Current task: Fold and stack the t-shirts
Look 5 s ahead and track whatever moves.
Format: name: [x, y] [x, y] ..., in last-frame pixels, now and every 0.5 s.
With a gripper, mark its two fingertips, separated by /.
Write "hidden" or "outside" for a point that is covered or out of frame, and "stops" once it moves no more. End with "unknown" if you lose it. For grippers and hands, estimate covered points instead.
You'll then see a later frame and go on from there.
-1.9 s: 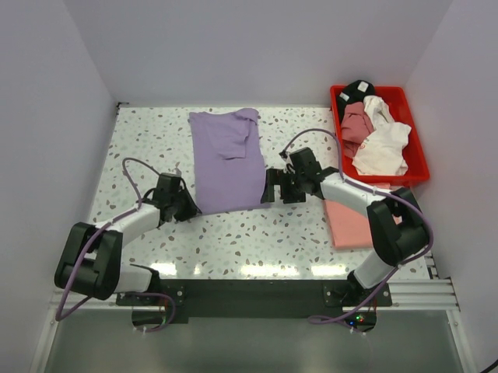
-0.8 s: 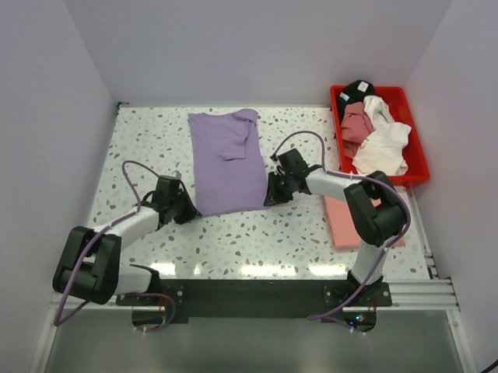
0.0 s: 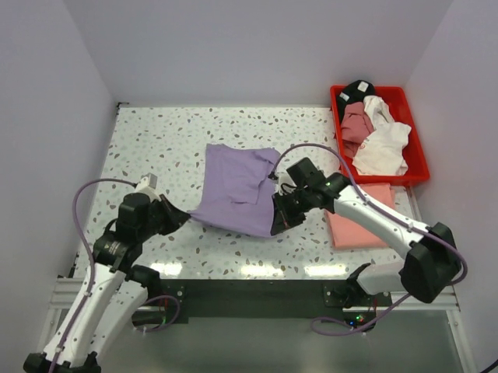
purple t-shirt: [237, 191] [236, 208] [235, 215] [234, 215] [236, 213] stops
robot's left gripper: [189, 215]/[189, 215] [179, 210]/[179, 210] [183, 198]/[183, 198] [190, 184]/[190, 184] [199, 175]/[199, 175] [196, 174]/[212, 167] [189, 171]/[212, 161] [169, 193]/[192, 181] [155, 208]/[179, 194] stops
robot's right gripper: [272, 233]/[272, 233] [274, 247]/[274, 247] [274, 233]/[274, 233] [274, 219]/[274, 219] [275, 204]/[276, 204] [273, 189]/[283, 195] [273, 183]/[298, 182] [289, 192]/[313, 195] [272, 211]/[296, 213] [263, 212]/[284, 213] [264, 213]/[270, 213]

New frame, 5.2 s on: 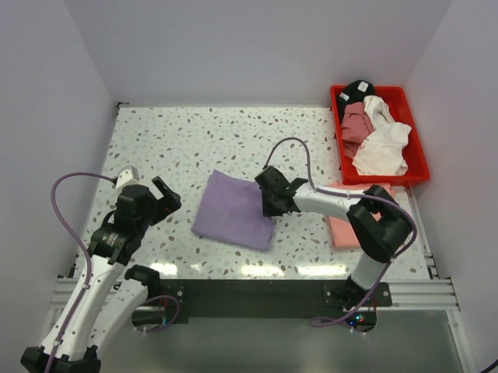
purple t-shirt: [237, 211] [264, 214] [302, 216] [326, 213] [331, 208] [336, 200] [339, 196] [344, 196] [348, 201] [352, 204] [358, 206]
robot's right gripper: [266, 214]/[267, 214] [295, 225]/[297, 224] [331, 202]/[333, 202] [343, 189]/[345, 189] [345, 186]/[347, 185] [348, 183]/[350, 182] [351, 176]/[353, 176] [359, 175]/[361, 175] [362, 180]/[364, 179] [376, 183]/[378, 182] [385, 194]/[387, 193]

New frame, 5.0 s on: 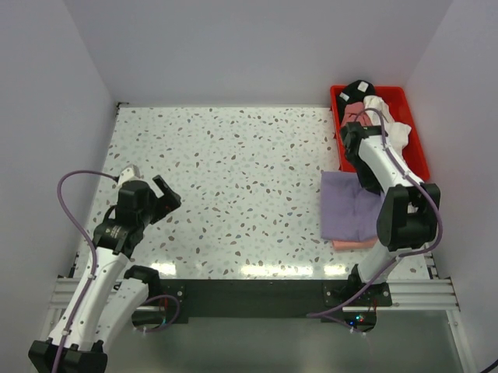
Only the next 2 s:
robot's right gripper: [385, 194]/[387, 193] [369, 191]/[400, 186] [344, 196]/[373, 201] [337, 215]/[363, 224] [336, 222]/[361, 234]

